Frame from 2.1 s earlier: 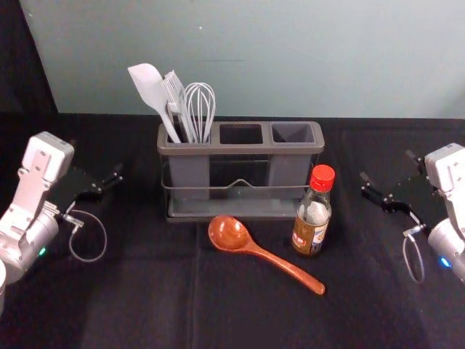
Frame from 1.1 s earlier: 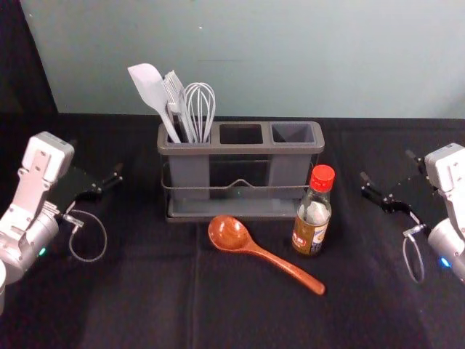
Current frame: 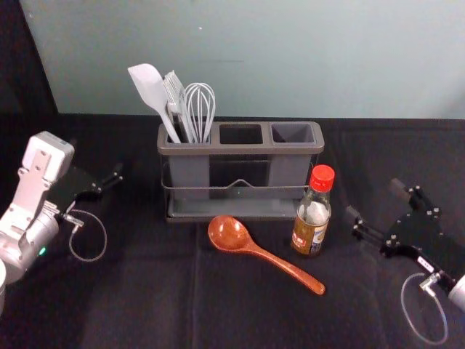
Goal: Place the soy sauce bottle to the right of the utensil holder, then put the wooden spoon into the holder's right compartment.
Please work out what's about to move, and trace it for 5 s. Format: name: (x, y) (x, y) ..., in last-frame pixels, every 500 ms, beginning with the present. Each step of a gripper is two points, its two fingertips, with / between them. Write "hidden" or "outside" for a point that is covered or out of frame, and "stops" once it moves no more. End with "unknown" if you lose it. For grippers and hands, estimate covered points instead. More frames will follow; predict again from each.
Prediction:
soy sauce bottle with red cap: (313, 212) (313, 212) (313, 212) (313, 212) (313, 212) (313, 212) (313, 213) (327, 213) (340, 214) (356, 200) (358, 181)
robot's right gripper: (349, 213)/(391, 186) (318, 208)/(358, 179) (295, 195)/(334, 167) (294, 188)/(334, 163) (292, 188)/(332, 162) (295, 183)/(324, 164) (303, 180)/(318, 170) (305, 180)/(320, 169) (325, 184)/(338, 172) (353, 168)/(367, 157) (352, 148)/(366, 138)

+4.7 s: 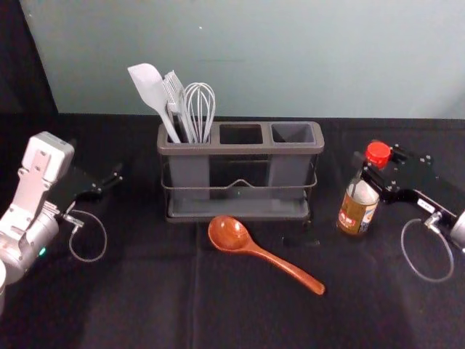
soy sauce bottle with red cap: (363, 190) (354, 175) (347, 171) (343, 169) stops
robot's right gripper: (356, 158)/(370, 148) (348, 143)/(362, 134) (340, 138)/(354, 130) (338, 135)/(352, 127) (335, 135)/(349, 127) (331, 136)/(357, 121) (341, 150)/(378, 128) (348, 172)/(386, 146) (327, 210)/(360, 178) (287, 240)/(315, 204) (265, 260)/(286, 220)

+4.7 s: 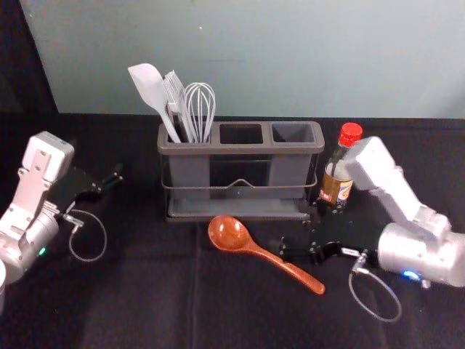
wooden spoon: (260, 252) (260, 252) (260, 252) (260, 252) (260, 252) (260, 252) (259, 252) (258, 254) (256, 254) (254, 242) (268, 212)
robot's right gripper: (275, 246)/(300, 209) (264, 264)/(283, 224) (241, 266)/(259, 226) (227, 263)/(246, 226) (223, 258)/(243, 222) (218, 256)/(240, 221) (217, 260)/(238, 225) (217, 263)/(238, 228) (218, 259)/(236, 231) (218, 244)/(236, 213) (242, 208)/(265, 178)

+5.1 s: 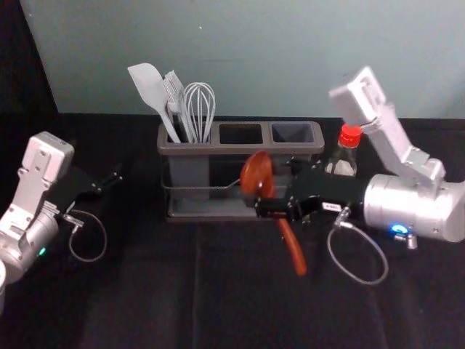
wooden spoon: (271, 206) (288, 169) (303, 103) (300, 71) (293, 52) (286, 85) (287, 101) (286, 116) (286, 127) (283, 131) (280, 133)
robot's right gripper: (246, 202)/(270, 172) (266, 162)/(293, 132) (283, 93)/(315, 67) (278, 57)/(313, 31) (271, 41)/(307, 17) (265, 67)/(299, 46) (267, 83)/(298, 65) (264, 98)/(294, 80) (269, 110)/(299, 92) (274, 116)/(306, 97) (277, 115)/(315, 94)

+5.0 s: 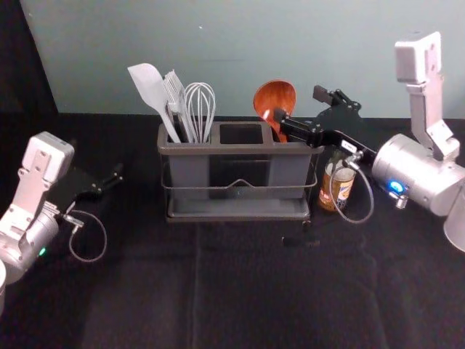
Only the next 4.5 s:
robot's right gripper: (277, 115)/(315, 94) (309, 148)/(349, 125) (356, 194)/(398, 174) (385, 169)/(430, 157) (370, 141)/(415, 124) (365, 141)/(410, 123) (359, 153)/(402, 135) (360, 151)/(403, 134) stops

